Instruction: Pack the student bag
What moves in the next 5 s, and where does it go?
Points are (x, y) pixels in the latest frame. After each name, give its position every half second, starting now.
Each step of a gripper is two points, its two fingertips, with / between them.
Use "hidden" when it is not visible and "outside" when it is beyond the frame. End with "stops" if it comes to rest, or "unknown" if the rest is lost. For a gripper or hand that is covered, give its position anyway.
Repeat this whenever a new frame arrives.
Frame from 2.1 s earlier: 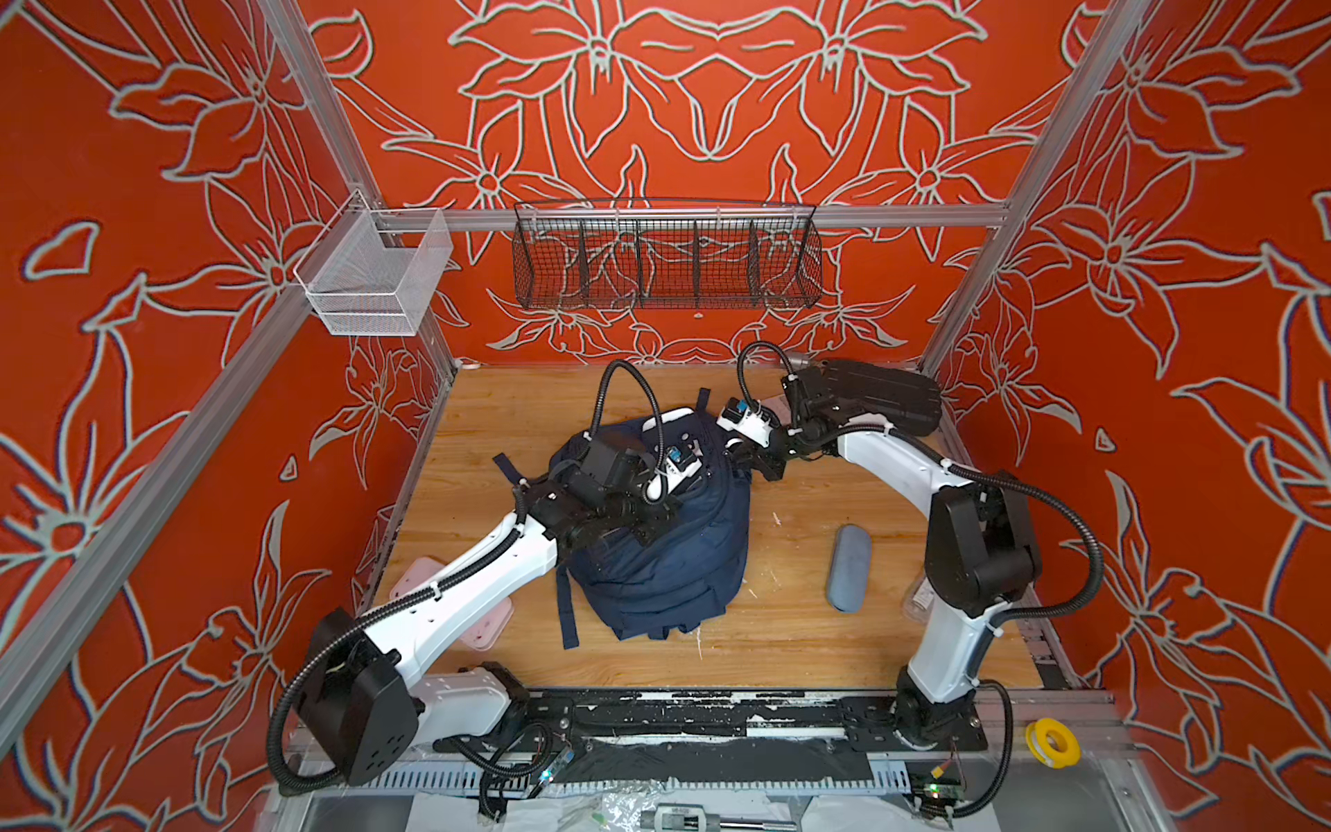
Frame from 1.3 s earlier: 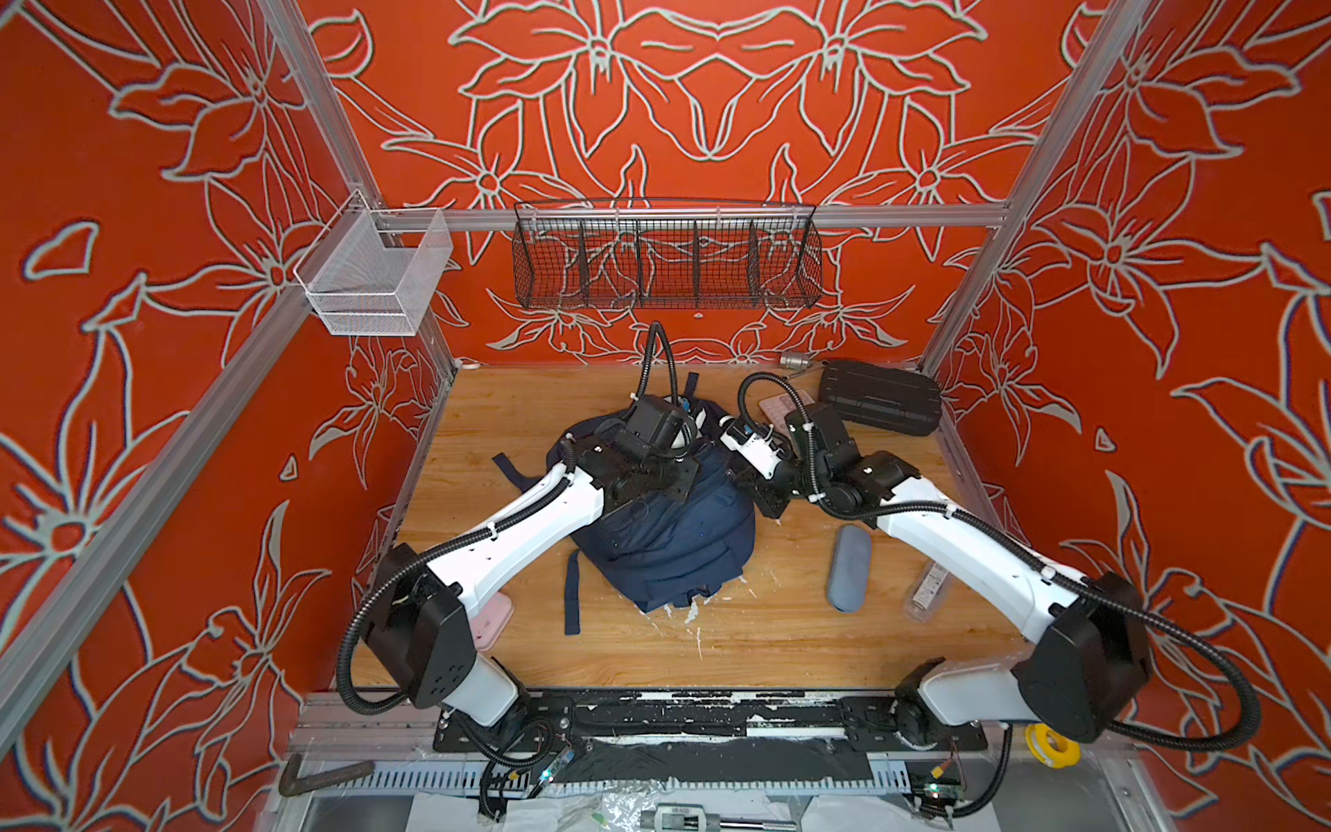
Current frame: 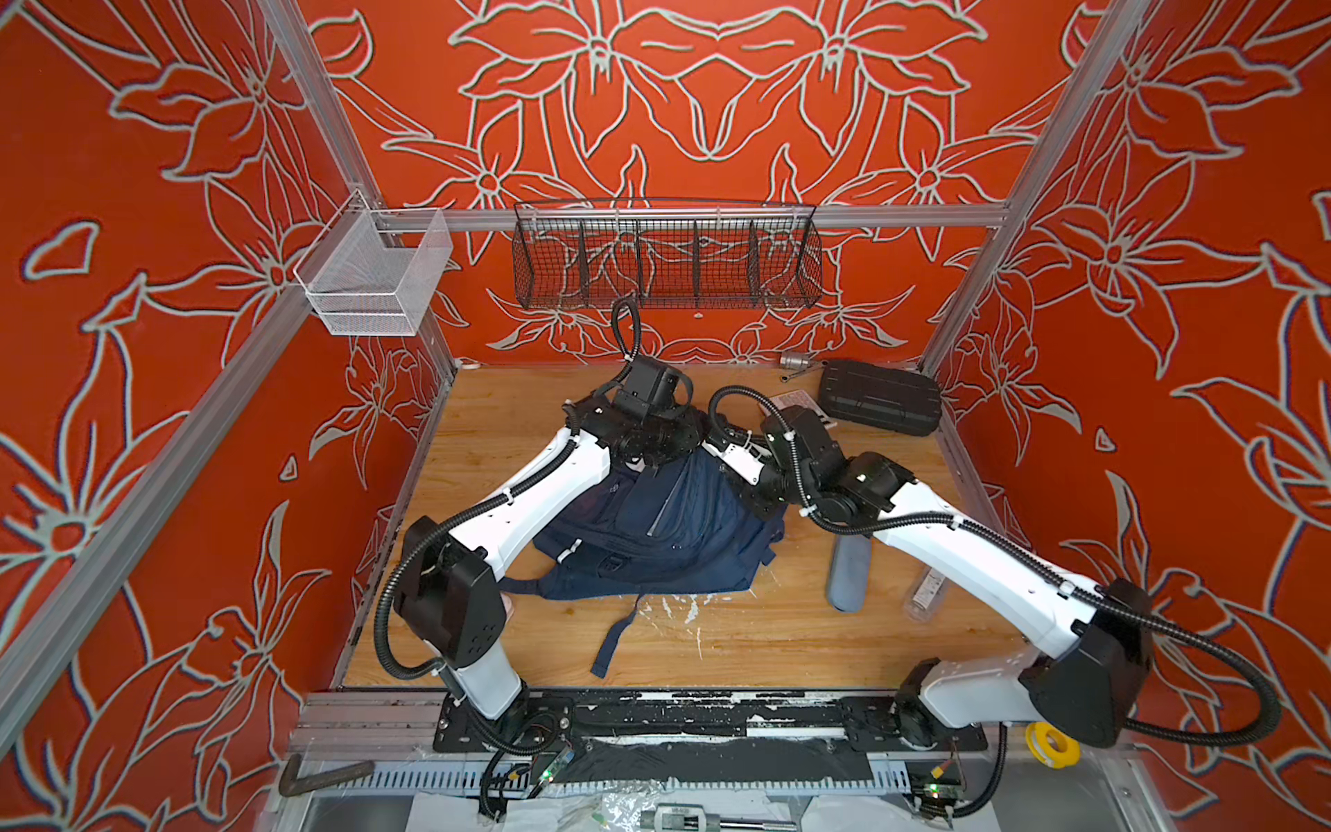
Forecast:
left gripper: (693, 445)/(699, 439) (684, 433)/(691, 426) (677, 427)/(683, 420) (674, 421)/(680, 414) (704, 430)/(711, 423) (712, 471)/(727, 459) (718, 494)/(734, 485) (718, 498)/(734, 491) (715, 497)/(730, 491) stops
right gripper: (730, 483)/(734, 491) (718, 549)/(722, 557) (694, 558)/(698, 566) (699, 560)/(703, 568) (736, 560)/(740, 568) (749, 562)/(753, 570) stops

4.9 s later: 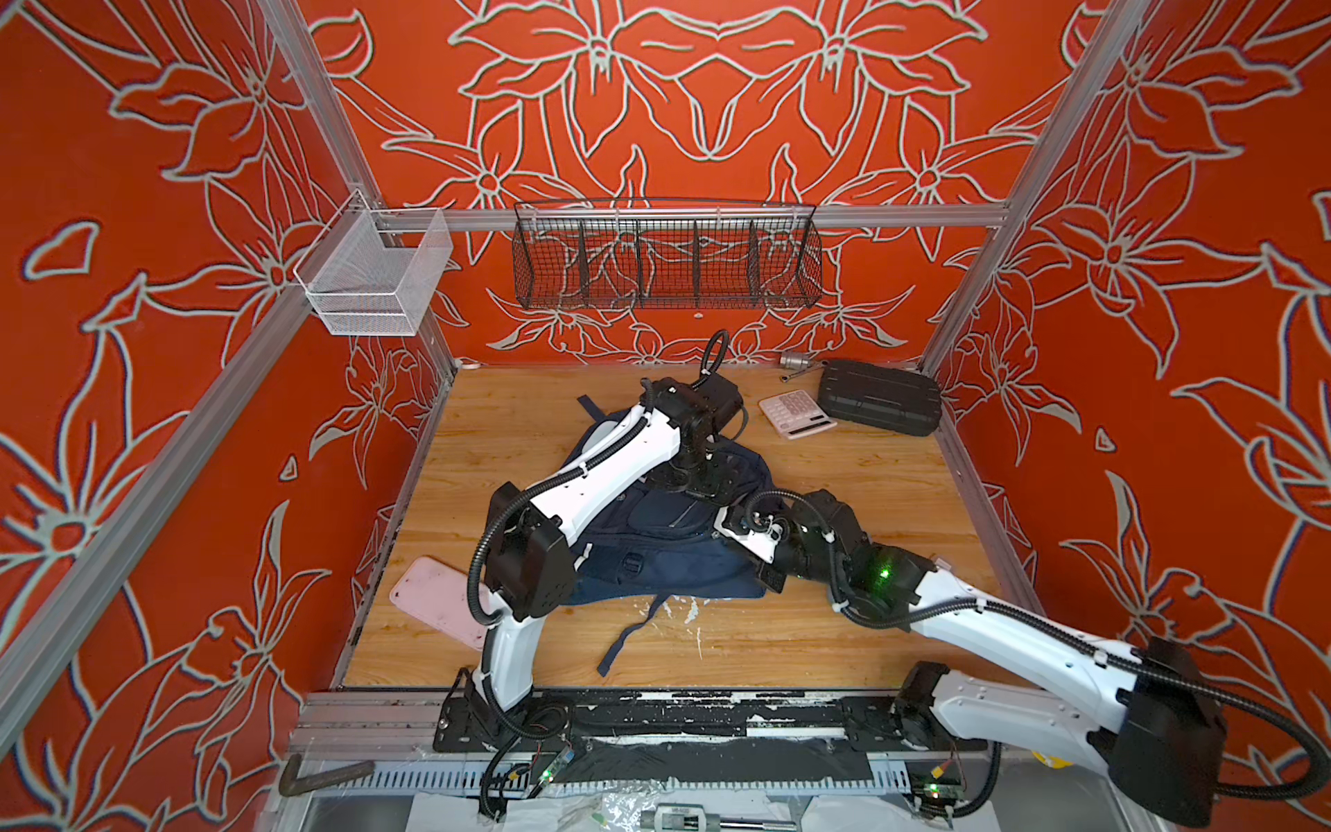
left gripper: (707, 495)/(722, 489) (709, 501)/(724, 495) (720, 505)/(728, 501) (701, 463)/(709, 457) (701, 429)/(707, 423) (699, 419)/(705, 412) (691, 416)/(697, 410) (671, 428)/(675, 421) (675, 434)/(679, 427) stops
right gripper: (753, 566)/(757, 574) (753, 566)/(757, 574) (753, 566)/(757, 574) (731, 564)/(735, 572) (695, 554)/(699, 562) (673, 559)/(677, 567) (662, 554)/(666, 562) (698, 501)/(716, 525) (786, 449)/(795, 469) (790, 424)/(801, 446) (793, 424)/(804, 442)

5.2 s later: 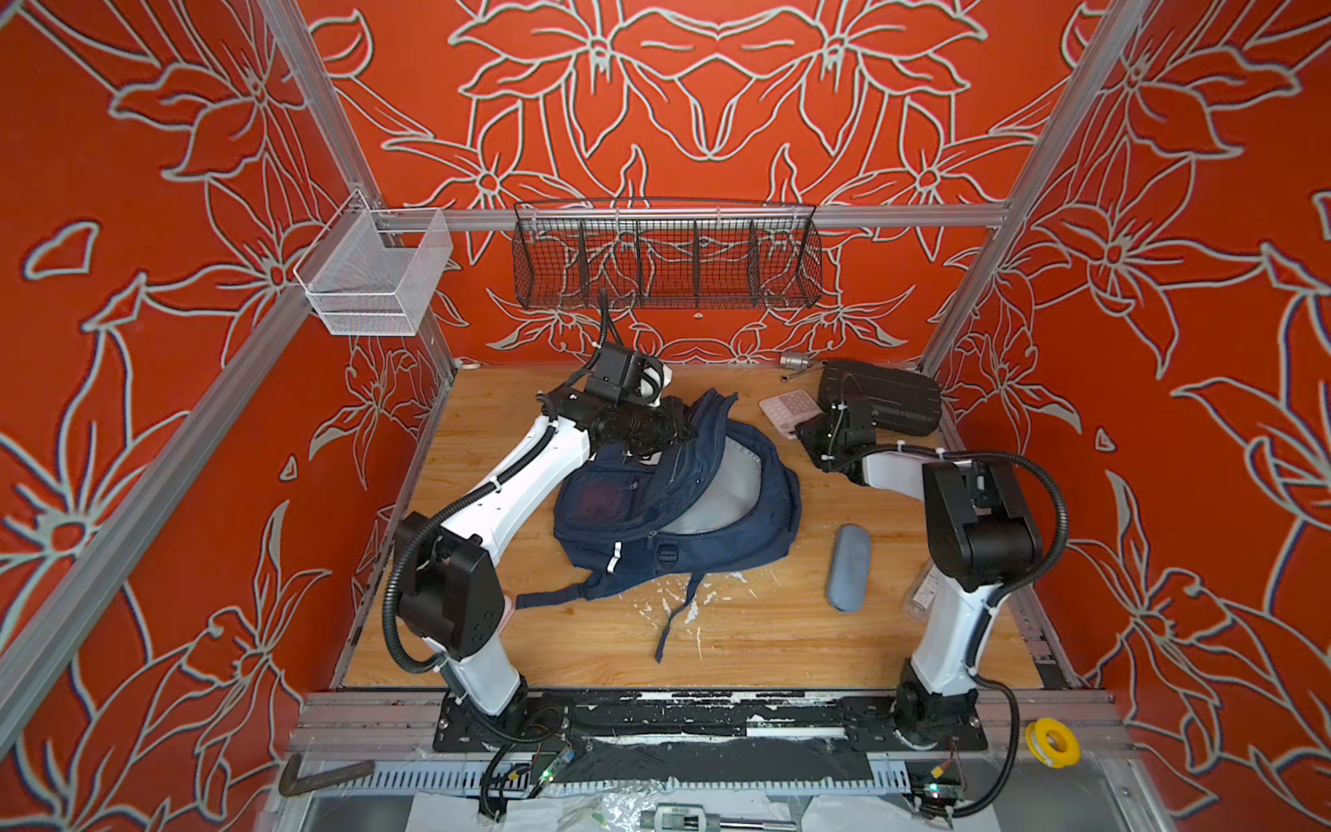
pink calculator: (796, 414) (788, 410) (805, 379) (791, 418) (711, 493) hidden hidden hidden hidden hidden hidden
left gripper: (684, 435)/(688, 428) (682, 435)/(686, 428) (682, 435)/(686, 428) (687, 434)/(691, 428) (697, 439)/(701, 433) (696, 440)/(700, 434) (690, 448)/(697, 434) (603, 489)/(620, 459) (475, 549)/(498, 515) (463, 579)/(487, 547) (464, 589)/(490, 557)
right gripper: (796, 426)/(807, 441) (801, 422)/(807, 435) (823, 393)/(820, 405) (826, 432)/(821, 445) (745, 480)/(742, 496) (772, 450)/(769, 466) (808, 433)/(814, 451) (800, 439)/(818, 462) (798, 449)/(819, 473) stops

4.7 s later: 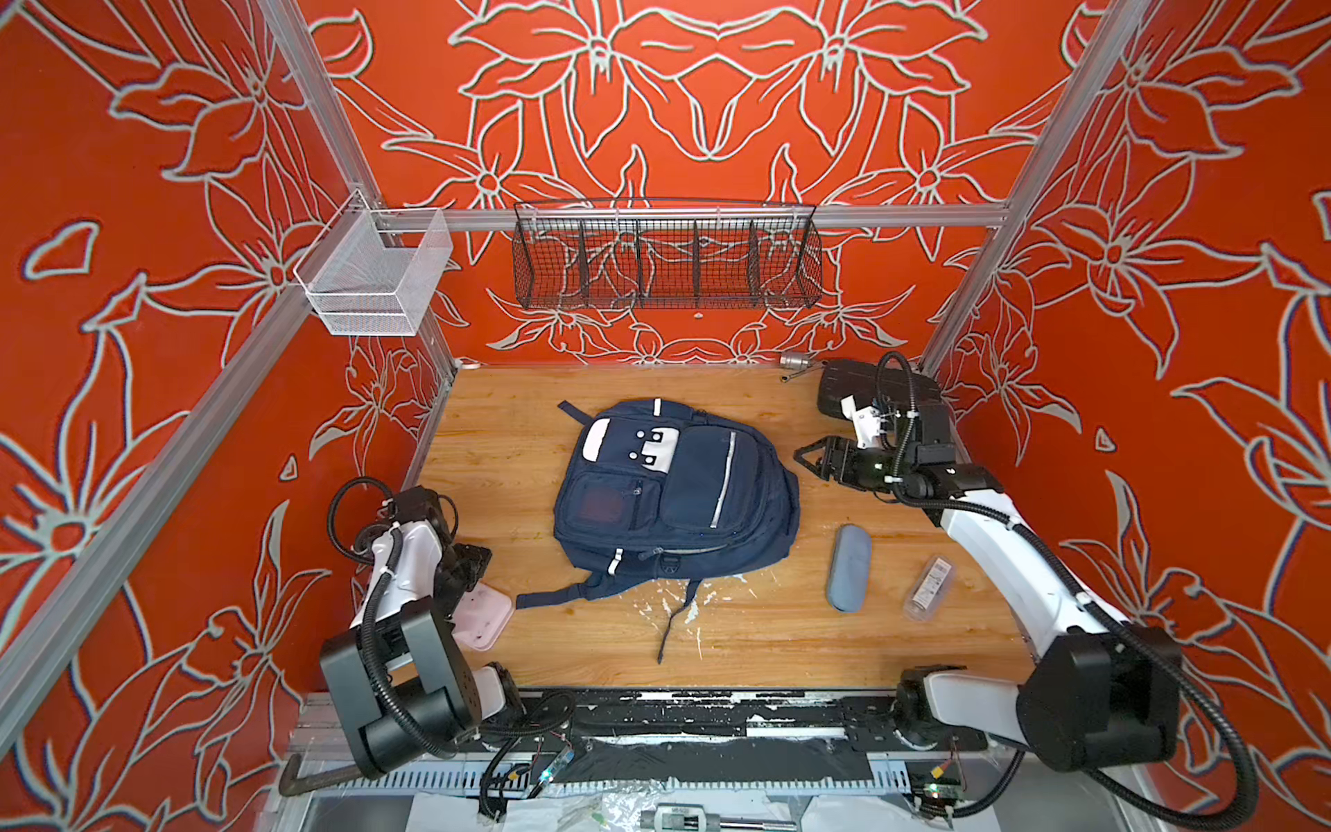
pink pencil case: (449, 601) (453, 591) (459, 584) (493, 509) (556, 443) (633, 395) (661, 376) (696, 373) (777, 393) (825, 406) (872, 418)
left gripper: (462, 591)/(487, 557) (466, 589)/(493, 557) (471, 583)/(495, 559) (497, 534)/(521, 500) (556, 477)/(580, 441) (633, 423)/(657, 392) (663, 400)/(686, 372) (674, 379)/(695, 357) (659, 362)/(677, 341) (699, 426)/(715, 412) (739, 491)/(754, 483)
right gripper: (794, 451)/(819, 476) (794, 451)/(819, 476) (793, 451)/(818, 476) (767, 442)/(787, 469) (730, 435)/(749, 465) (688, 433)/(711, 464) (676, 414)/(700, 443) (710, 410)/(725, 430) (794, 430)/(804, 447) (835, 437)/(841, 453) (876, 444)/(878, 460)

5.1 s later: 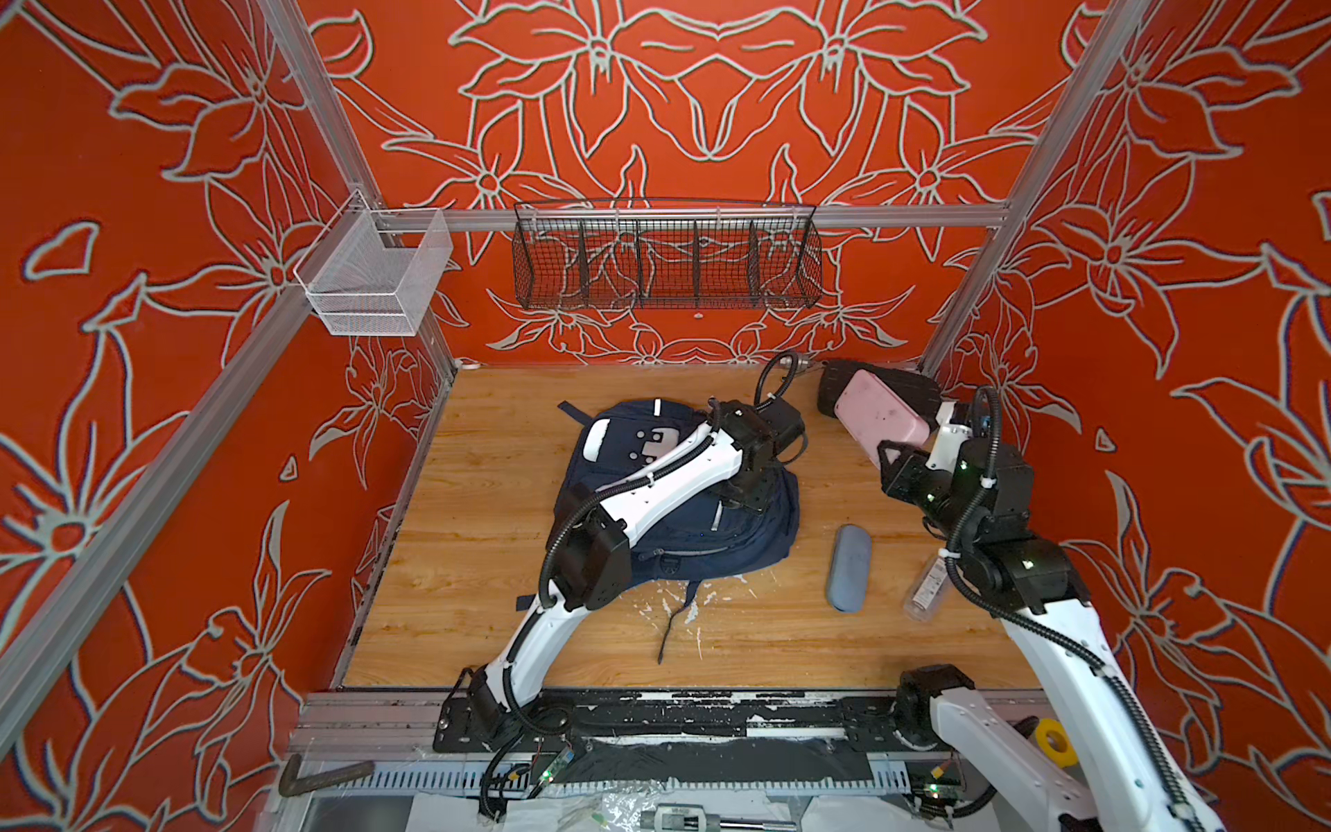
navy blue backpack: (674, 491) (674, 491) (680, 493) (680, 493) (678, 491) (688, 489) (720, 499) (721, 499) (722, 499) (722, 499) (701, 483)
pink pencil case: (882, 420) (865, 445) (794, 480) (726, 468) hidden hidden hidden hidden hidden hidden hidden
left gripper: (747, 503)/(761, 497) (742, 487)/(751, 483) (707, 456)/(715, 449) (707, 456)/(715, 449) (715, 453)/(724, 447) (715, 451)/(724, 445) (730, 464)/(745, 447) (682, 528)/(701, 513) (670, 560)/(687, 547) (680, 570)/(691, 560) (674, 566)/(680, 557)
right gripper: (884, 445)/(886, 462) (873, 466)/(878, 483) (809, 495)/(821, 510) (738, 470)/(751, 487) (736, 456)/(745, 472) (753, 458)/(759, 476) (824, 439)/(826, 470) (808, 470)/(810, 497) (800, 489)/(803, 507) (803, 495)/(807, 503) (774, 458)/(778, 466)

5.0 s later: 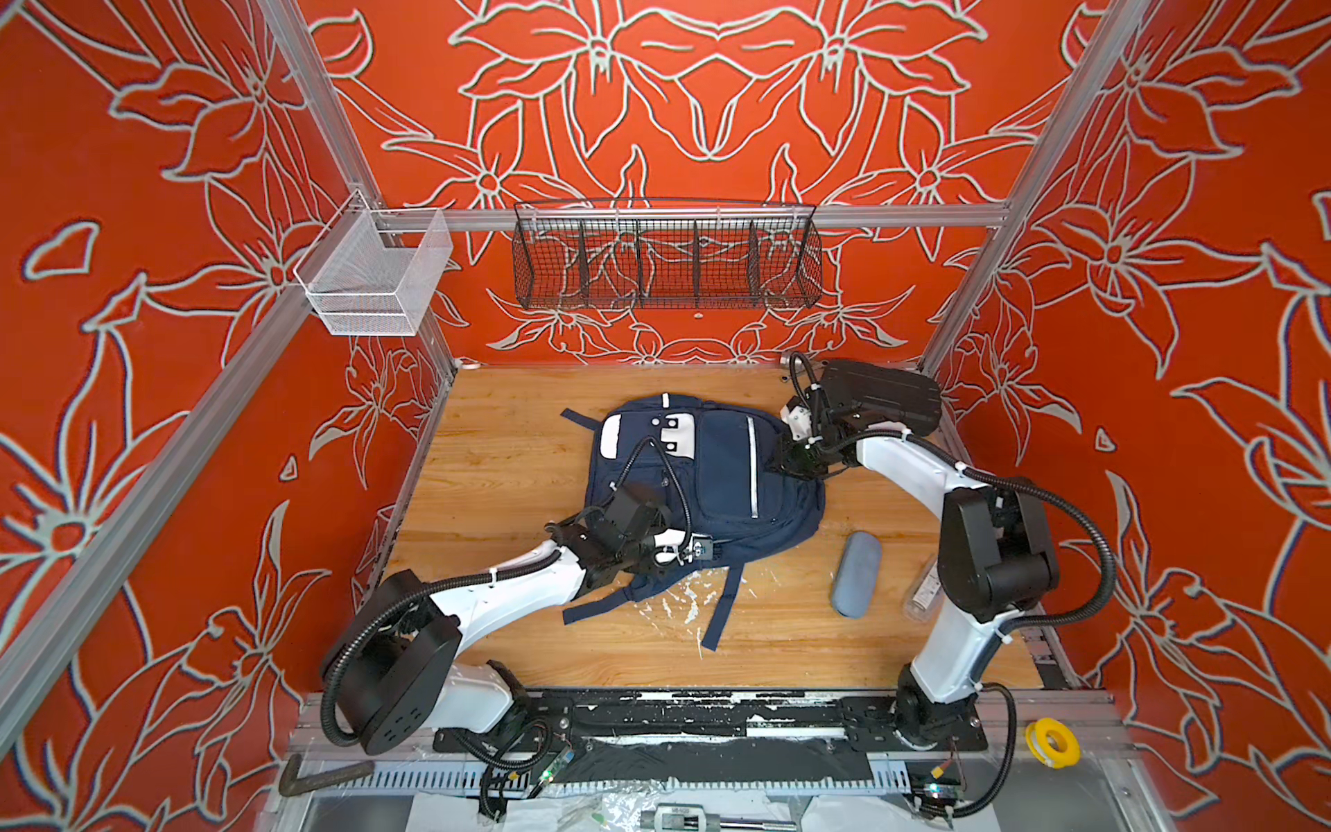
left gripper: (674, 566)/(680, 557) (678, 564)/(684, 557) (678, 560)/(684, 553) (674, 535)/(680, 528) (676, 539)/(682, 532) (687, 529)/(694, 523) (699, 522)/(705, 516) stops
right gripper: (774, 458)/(778, 466) (772, 453)/(776, 462) (772, 439)/(778, 451) (796, 418)/(809, 441) (765, 528)/(776, 549) (761, 539)/(770, 557) (756, 546)/(764, 562) (753, 543)/(761, 560) (757, 545)/(765, 562) (765, 545)/(774, 562) (769, 547)/(778, 564)

